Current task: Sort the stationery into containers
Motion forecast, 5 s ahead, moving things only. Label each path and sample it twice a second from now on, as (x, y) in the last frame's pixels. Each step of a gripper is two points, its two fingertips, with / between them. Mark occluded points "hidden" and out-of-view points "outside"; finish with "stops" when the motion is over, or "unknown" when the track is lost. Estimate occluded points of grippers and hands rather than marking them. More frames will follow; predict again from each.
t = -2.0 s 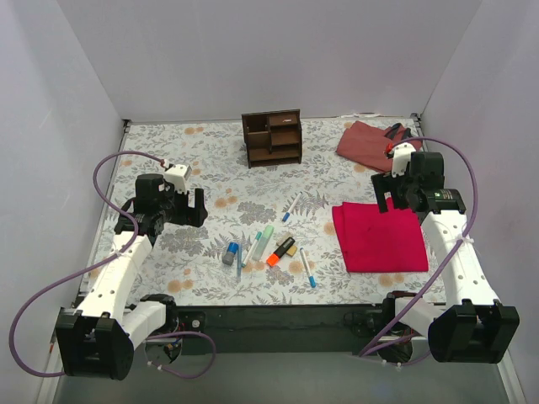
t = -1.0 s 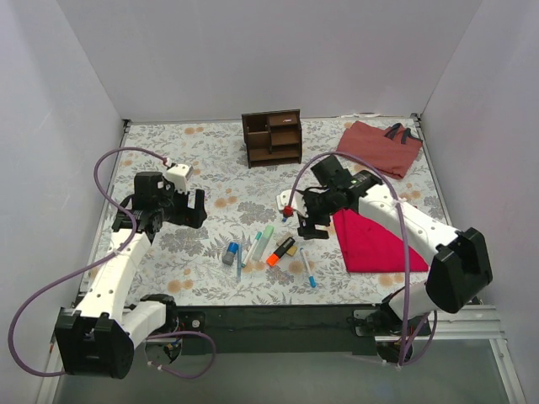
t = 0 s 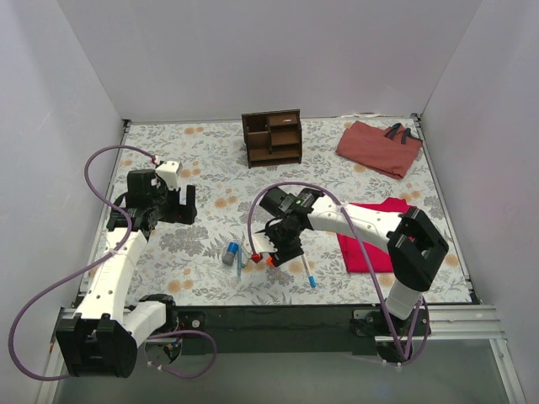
black highlighter with orange cap: (280, 252) (280, 252) (280, 252) hidden hidden (274, 254) hidden (261, 119) (259, 106) (258, 110) (258, 124)
robot's left gripper: (169, 207)/(197, 212) (181, 211)/(206, 218) (183, 214)/(208, 219) (176, 211)/(202, 215) (175, 210)/(201, 213) (175, 210)/(201, 213) (180, 197)/(205, 200) (196, 194)/(216, 198) (198, 194)/(217, 198) (197, 191)/(216, 195) (197, 190)/(216, 194)
robot's right gripper: (285, 261)/(274, 246) (298, 223)/(299, 206) (283, 260)/(274, 244) (284, 265)/(275, 252) (278, 267)/(270, 255) (271, 262)/(268, 257) (259, 165)/(258, 160) (253, 113)/(255, 109) (248, 100)/(251, 97) (250, 105)/(253, 102) (250, 119)/(260, 109)

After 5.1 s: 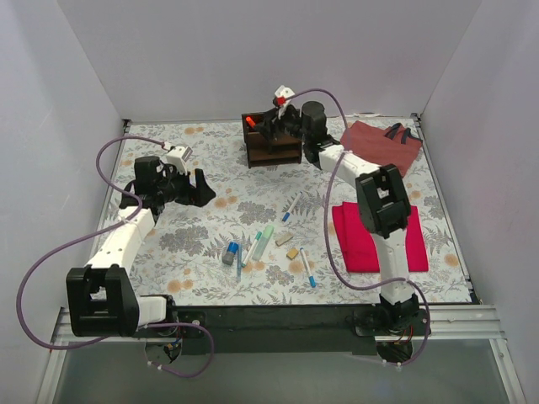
pale green highlighter: (263, 243) (263, 243) (263, 243) (263, 243) (263, 243) (261, 243) (269, 207) (275, 140) (262, 107) (257, 103) (256, 115)
white marker with teal cap: (252, 249) (252, 249) (252, 249) (252, 249) (252, 249) (246, 246) (239, 242) stops
short blue and grey cylinder: (230, 253) (230, 253) (230, 253) (230, 253) (230, 253) (225, 252) (211, 244) (196, 230) (190, 221) hidden hidden
robot's left gripper: (196, 189)/(215, 193) (185, 193)/(208, 195) (232, 201)/(249, 209) (253, 219)/(269, 228) (260, 226)/(274, 236) (265, 226)/(271, 230) (275, 212)/(280, 217) (273, 109)/(280, 113) (264, 85)/(272, 88) (248, 84)/(255, 87) (254, 95)/(261, 98)
robot's right gripper: (253, 126)/(263, 114) (252, 219)/(246, 205) (288, 201)/(291, 190) (335, 177)/(347, 167) (344, 180)/(358, 170) (345, 183)/(359, 174) (350, 182)/(364, 172) (351, 181)/(365, 172) (352, 183)/(365, 174) (351, 177)/(364, 169) (350, 174)/(364, 166)

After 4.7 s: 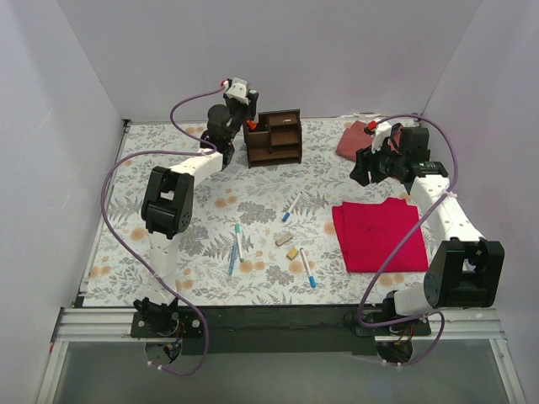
pale green highlighter: (253, 107) (259, 123) (257, 126) stops
light blue pen: (232, 258) (232, 258) (232, 258) (232, 258) (232, 258) (232, 258) (232, 258) (232, 258) (232, 258) (232, 258) (214, 267)
short blue and grey cylinder: hidden hidden (214, 136) (232, 130) hidden hidden hidden hidden hidden hidden hidden
robot's left gripper: (250, 90)/(258, 93) (246, 93)/(266, 101) (171, 82)/(196, 83) (205, 129)/(223, 131) (201, 139)/(221, 139) (200, 140)/(223, 142) (207, 157)/(228, 161) (223, 187)/(240, 195) (226, 214)/(242, 220) (230, 226)/(241, 229) (236, 232)/(239, 233)
robot's right gripper: (350, 175)/(364, 167) (351, 175)/(364, 167) (348, 178)/(361, 170) (345, 180)/(357, 173) (342, 175)/(354, 169) (343, 166)/(355, 159) (329, 153)/(338, 145) (318, 174)/(323, 163) (318, 178)/(323, 168) (319, 179)/(324, 169) (320, 184)/(325, 173)

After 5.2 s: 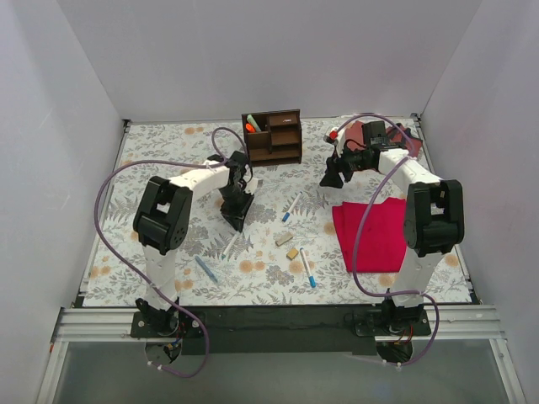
white marker with teal cap: (232, 242) (249, 164) (260, 109) (260, 103) (259, 117) (260, 125) stops
light blue pen: (206, 270) (188, 283) (177, 291) stops
robot's left gripper: (239, 230)/(241, 231) (267, 143)/(270, 144) (267, 92)/(270, 94) (262, 90)/(265, 91) (249, 98)/(264, 105) (210, 85)/(234, 92) (148, 218)/(162, 233) (159, 250)/(165, 271) (175, 258)/(171, 276) (180, 275)/(176, 287) (177, 279)/(171, 292)
robot's right gripper: (320, 183)/(325, 173) (325, 175)/(331, 164) (327, 174)/(333, 164) (327, 169)/(334, 159) (326, 169)/(333, 159) (323, 171)/(330, 161) (305, 187)/(310, 173) (282, 223)/(284, 210) stops

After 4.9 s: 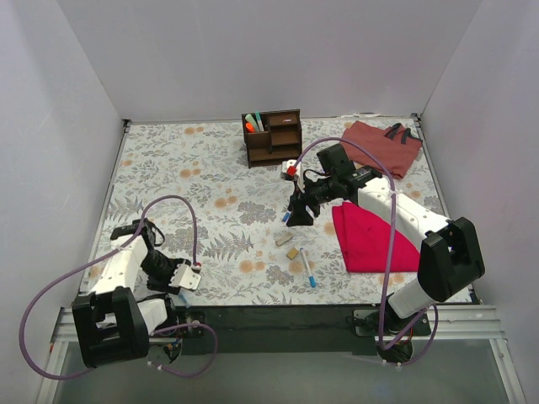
light blue pen: (177, 291) (177, 291) (196, 269) (236, 222) (272, 131) (275, 93) (279, 105) (283, 106) (287, 107) stops
robot's left gripper: (177, 279)/(171, 292) (177, 278)/(173, 288) (188, 263)/(186, 267) (232, 216)/(231, 220) (262, 136)/(263, 139) (270, 104)/(273, 106) (275, 113)/(277, 115) (278, 114)/(281, 115) (285, 113)/(287, 114) stops
robot's right gripper: (286, 224)/(287, 210) (288, 222)/(289, 207) (292, 214)/(294, 199) (299, 200)/(304, 186) (306, 157)/(315, 148) (292, 115)/(300, 110) (282, 93)/(289, 90) (281, 93)/(288, 91) (282, 95)/(287, 93) (285, 94)/(291, 93) (289, 91)/(289, 91)

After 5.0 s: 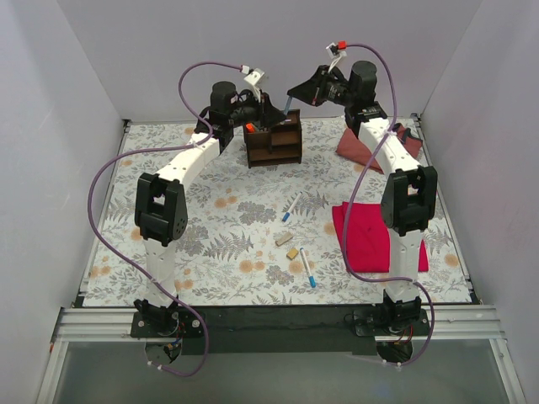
light blue pen: (288, 104) (280, 105) (266, 113) (264, 119) (262, 128) stops
robot's left gripper: (284, 114)/(286, 116) (233, 120)/(254, 127) (195, 137)/(218, 140) (195, 139)/(218, 142) (195, 140)/(218, 143) (198, 136)/(221, 142) (220, 173)/(240, 183) (197, 186)/(219, 192) (190, 185)/(212, 191) (191, 187)/(214, 192) (194, 187)/(216, 191)
robot's right gripper: (289, 91)/(289, 91) (283, 86)/(284, 86) (255, 99)/(255, 98) (259, 100)/(260, 99) (257, 116)/(262, 107) (274, 121)/(283, 108) (296, 195)/(295, 180) (287, 225)/(280, 216) (289, 224)/(282, 217) (289, 222)/(284, 215) (290, 213)/(290, 213)

